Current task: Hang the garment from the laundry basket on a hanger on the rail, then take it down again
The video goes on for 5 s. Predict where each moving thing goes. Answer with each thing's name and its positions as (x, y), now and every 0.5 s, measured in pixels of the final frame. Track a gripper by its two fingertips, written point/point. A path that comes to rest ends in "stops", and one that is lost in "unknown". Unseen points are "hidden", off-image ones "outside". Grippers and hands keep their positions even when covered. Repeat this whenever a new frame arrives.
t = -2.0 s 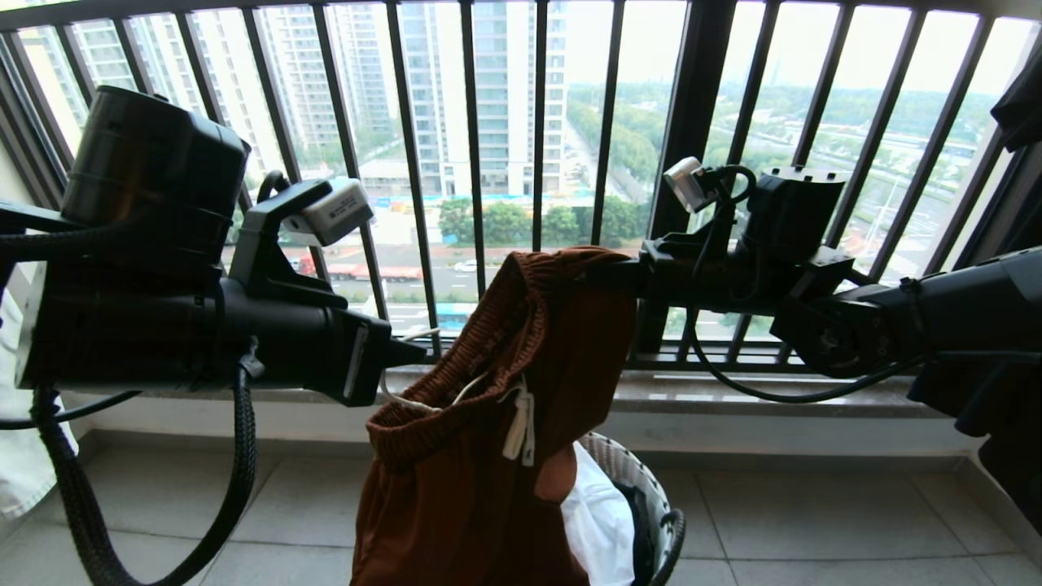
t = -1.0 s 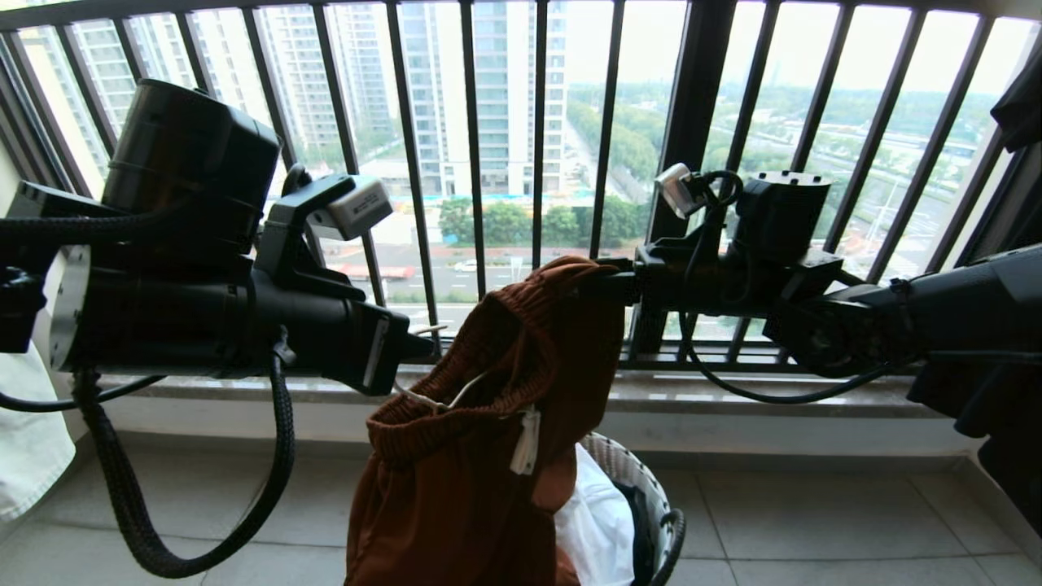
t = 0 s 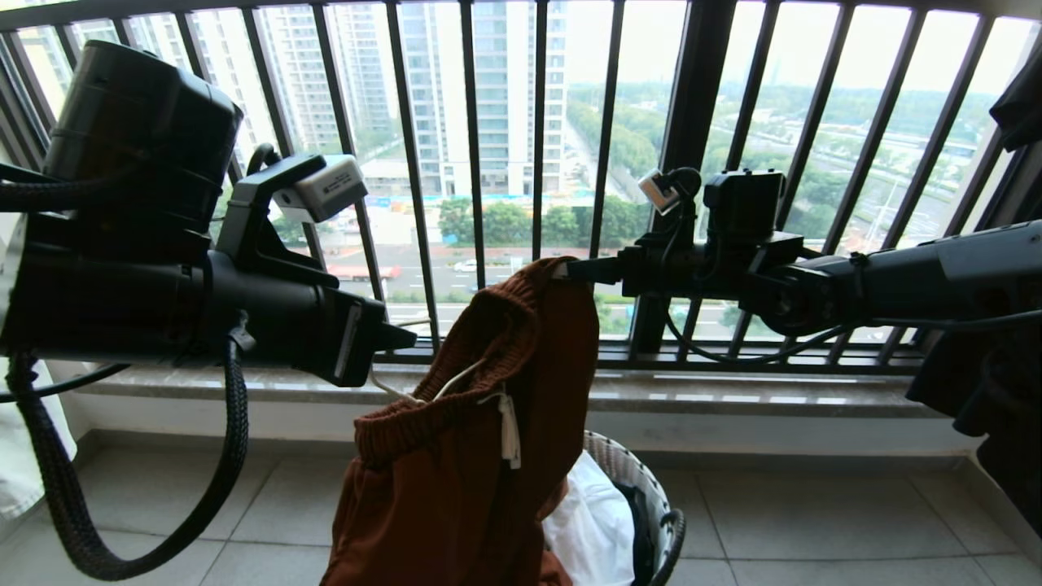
brown drawstring shorts: (464, 448) (461, 444) (418, 435) (412, 434) (397, 446) (393, 443) (402, 443) (413, 443) stops
white wire hanger: (446, 389) (444, 378) (416, 326) (412, 313) (407, 322) (404, 315) (421, 319) (438, 323) (433, 330) stops
robot's left gripper: (410, 331)/(414, 332) (408, 322)/(413, 323) (374, 231)/(378, 232) (366, 207)/(370, 207) (371, 210)/(375, 211) (370, 198)/(375, 198) (365, 187)/(370, 187) (388, 187)/(392, 187) (398, 199)/(402, 199) stops
robot's right gripper: (553, 267)/(574, 265) (564, 252)/(586, 252) (576, 262)/(600, 266) (590, 282)/(622, 277) (609, 288)/(625, 282) (594, 279)/(595, 279) (610, 298)/(611, 297) (616, 314)/(617, 314) (654, 327)/(654, 327) (631, 351)/(636, 329) (599, 383)/(606, 345)

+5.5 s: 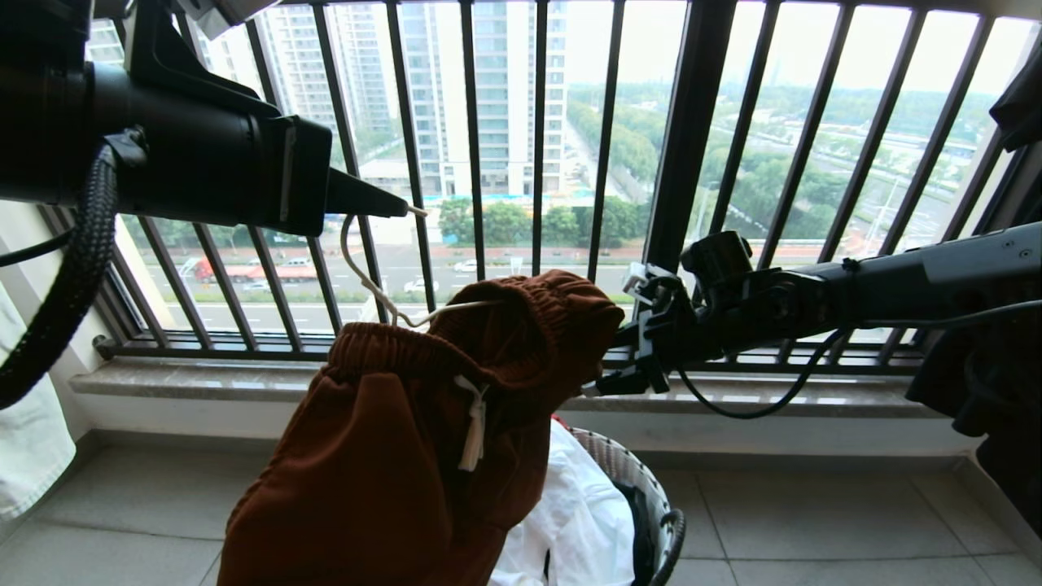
brown drawstring shorts: (409, 449) (407, 448) (404, 444) (385, 446) (365, 439) (362, 429) (361, 419) (361, 417) (349, 419) (342, 421) (342, 424)
white wire hanger: (433, 330) (432, 327) (430, 322) (419, 317) (409, 304) (397, 279) (389, 258) (387, 251) (380, 250) (378, 255) (378, 259)
robot's left gripper: (400, 198)/(404, 199) (397, 194)/(402, 195) (394, 189)/(398, 189) (391, 173)/(395, 173) (384, 148)/(388, 147) (365, 109)/(370, 109) (353, 77)/(357, 77) (351, 73)/(356, 72) (349, 61)/(354, 61) (351, 69)/(356, 68) (352, 71)/(357, 71)
robot's right gripper: (582, 390)/(591, 348) (571, 379)/(576, 360) (574, 366)/(575, 365) (584, 366)/(584, 365) (596, 366)/(596, 366) (607, 369)/(607, 368) (616, 368)/(616, 368) (616, 354)/(617, 354) (616, 359)/(631, 337) (627, 329)/(645, 306) (640, 292)/(640, 291)

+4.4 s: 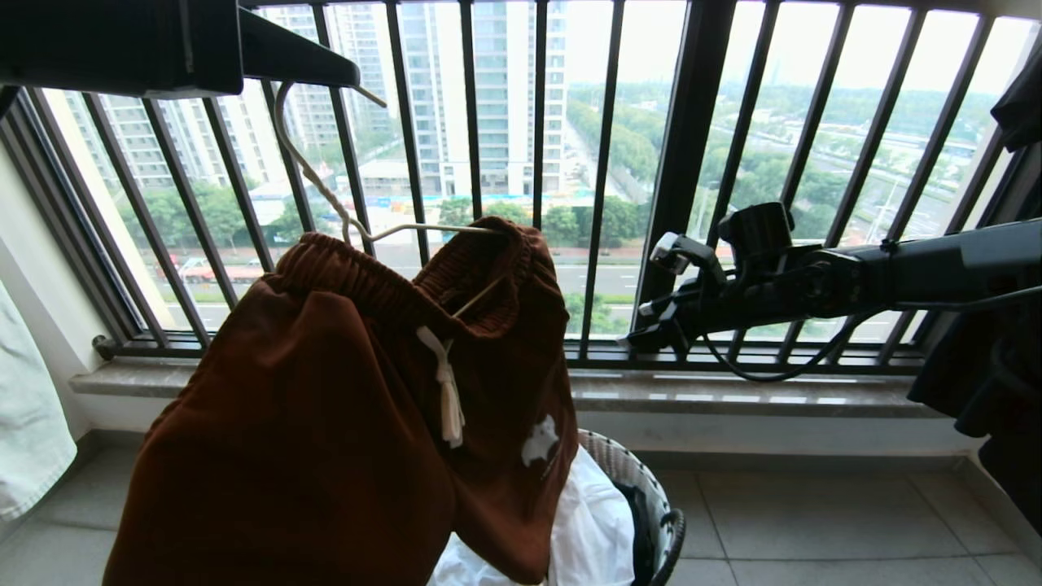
brown drawstring shorts: (342, 420) (342, 423) (341, 431) (339, 439) (341, 444) (342, 449) (359, 454) (349, 451) (339, 450) (323, 456) (328, 455)
white wire hanger: (378, 254) (378, 257) (377, 269) (376, 282) (379, 291) (381, 299) (395, 305) (389, 299) (381, 294) (371, 300) (368, 300)
robot's left gripper: (350, 67)/(355, 66) (352, 71)/(357, 71) (356, 85)/(361, 84) (356, 83)/(361, 82) (360, 103)/(364, 103) (364, 116)/(368, 116) (385, 109)/(390, 108) (381, 88)/(386, 87) (376, 65)/(381, 64) (372, 65)/(377, 63) (373, 87)/(378, 86)
robot's right gripper: (621, 339)/(643, 311) (640, 296)/(641, 295) (632, 264)/(640, 255) (604, 266)/(613, 229) (573, 296)/(579, 239) (554, 325)/(553, 253) (533, 332)/(531, 254) (528, 347)/(525, 266) (519, 346)/(515, 278) (516, 315)/(515, 304) (522, 311)/(521, 300)

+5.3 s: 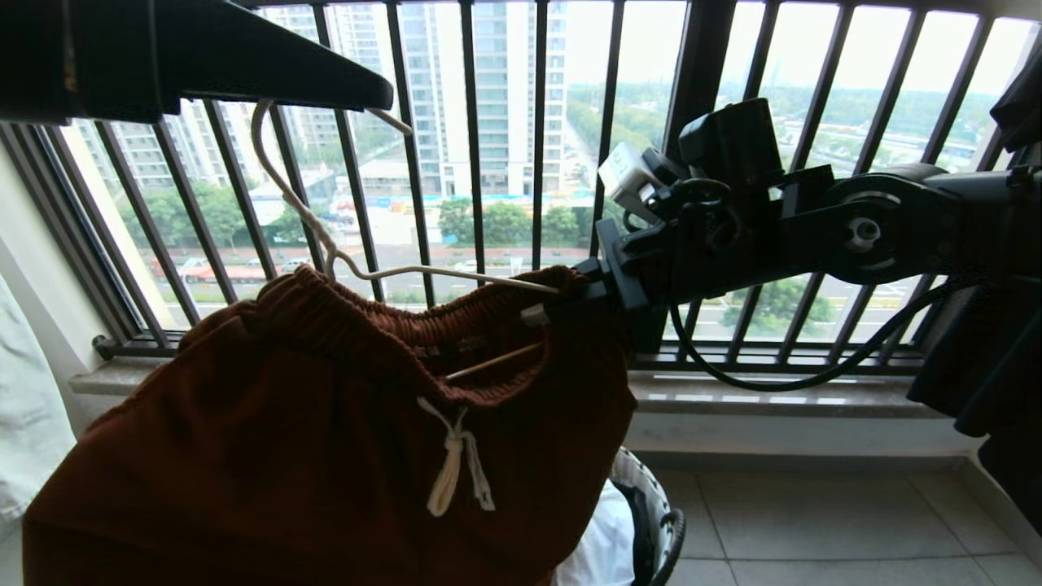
brown drawstring shorts: (331, 454) (361, 447) (392, 439) (426, 424) (448, 415) (459, 416) (468, 423) (462, 431) (421, 434) (359, 429) (309, 413)
white wire hanger: (366, 300) (397, 287) (427, 275) (458, 261) (478, 250) (482, 250) (484, 260) (484, 265) (479, 269) (444, 259) (387, 226)
robot's left gripper: (357, 87)/(392, 80) (260, 37)/(331, 7) (183, 81)/(232, 70) (254, 271)/(256, 272) (295, 274)/(325, 314) (363, 312)/(397, 369) (402, 336)/(419, 366) (410, 342)/(413, 347) (407, 321)/(410, 326) (377, 301)/(381, 304) (308, 276)/(311, 277)
robot's right gripper: (524, 312)/(523, 301) (547, 311)/(546, 301) (575, 300)/(574, 290) (604, 284)/(604, 275) (615, 288)/(614, 280) (620, 281)/(619, 272) (621, 279)/(620, 270) (622, 278)/(621, 269) (624, 297)/(619, 255) (648, 263)/(645, 216) (710, 266)/(723, 254)

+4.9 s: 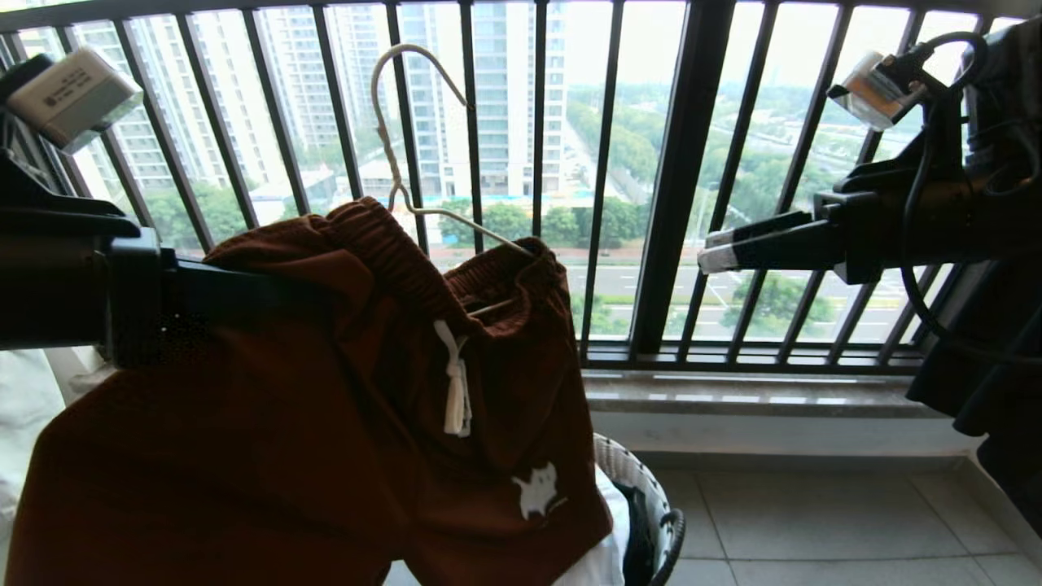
brown drawstring shorts: (313, 415) (295, 403) (293, 398) (295, 404) (312, 420) (328, 436) (337, 448) (350, 460) (374, 466) (401, 466) (401, 466)
white wire hanger: (391, 228) (370, 212) (368, 200) (380, 210) (413, 234) (445, 259) (461, 276) (474, 291) (492, 299) (512, 302) (512, 303)
robot's left gripper: (314, 278)/(317, 280) (284, 258)/(287, 259) (285, 255)/(288, 255) (298, 253)/(301, 255) (356, 307)/(358, 309) (357, 309)/(359, 312) (359, 313)/(360, 315) (372, 333)/(374, 336) (384, 356)/(386, 361) (404, 357)/(406, 362) (406, 364)/(408, 369)
robot's right gripper: (706, 257)/(713, 242) (734, 276)/(770, 262) (745, 277)/(774, 265) (760, 281)/(761, 281) (770, 268)/(771, 268) (777, 263)/(778, 263) stops

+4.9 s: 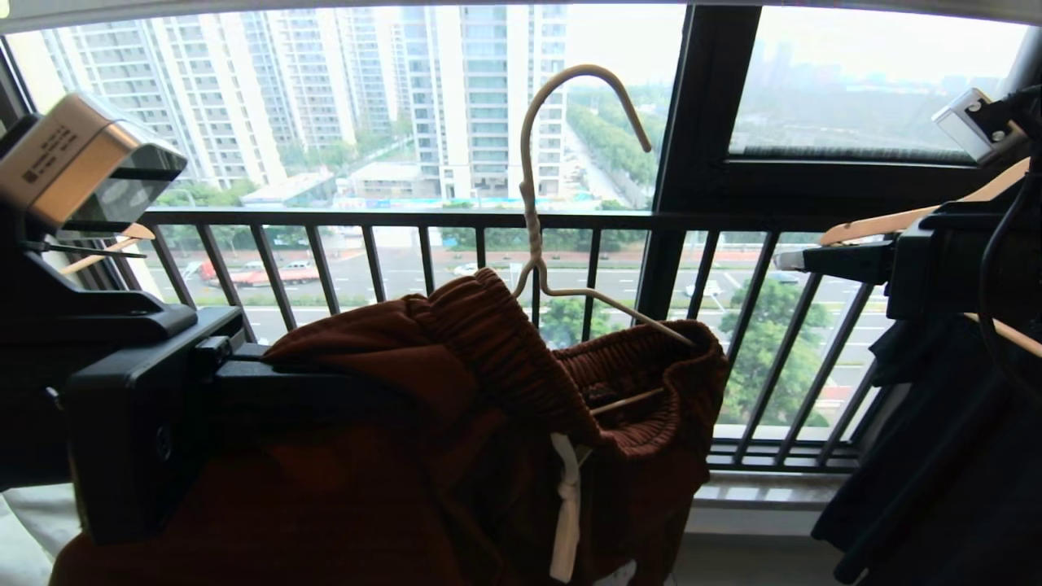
brown drawstring shorts: (405, 472) (373, 429) (371, 419) (367, 390) (363, 359) (375, 364) (399, 360) (412, 368) (415, 373) (416, 371) (445, 377)
white wire hanger: (516, 313) (489, 241) (480, 227) (469, 175) (460, 120) (480, 141) (495, 140) (499, 157) (503, 166) (503, 165) (528, 170)
robot's left gripper: (406, 364)/(408, 369) (387, 298)/(388, 299) (379, 284)/(380, 285) (374, 239)/(375, 236) (389, 162)/(393, 156) (424, 177)/(429, 172) (441, 167)/(447, 162) (452, 189)/(458, 186) (459, 197)/(465, 194) (451, 196)/(460, 192) (417, 214)/(466, 188)

